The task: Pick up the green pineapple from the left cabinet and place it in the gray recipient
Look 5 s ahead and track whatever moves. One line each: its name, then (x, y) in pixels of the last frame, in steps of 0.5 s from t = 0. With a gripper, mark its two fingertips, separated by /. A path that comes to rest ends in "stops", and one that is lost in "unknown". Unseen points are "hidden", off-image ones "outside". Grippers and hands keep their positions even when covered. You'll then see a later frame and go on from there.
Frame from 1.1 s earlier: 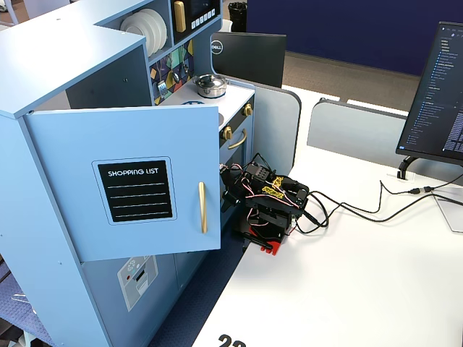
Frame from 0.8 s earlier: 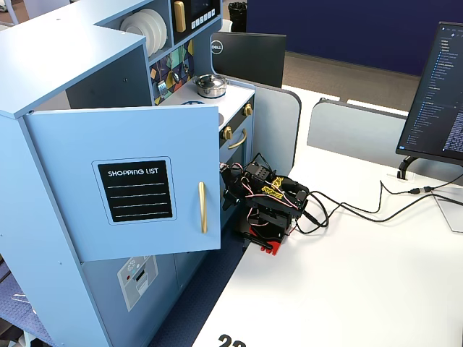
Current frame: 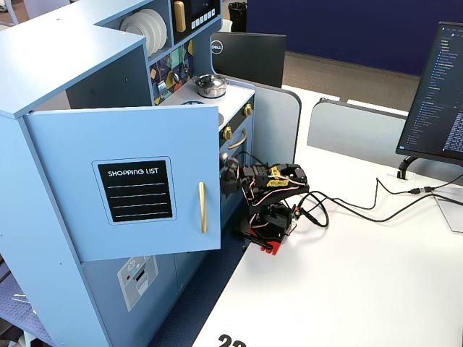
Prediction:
green toy pineapple: hidden hidden hidden hidden hidden hidden (196, 98) (172, 102) hidden hidden hidden
black robot gripper: (205, 202)/(198, 190) (187, 194)/(182, 175) (173, 202)/(166, 182) (156, 199)/(152, 185) (166, 198)/(163, 188) (190, 152)/(186, 143) (189, 109)/(187, 100) (173, 118)/(174, 107) (190, 147)/(191, 135) (216, 205)/(211, 200) (222, 212)/(217, 207)

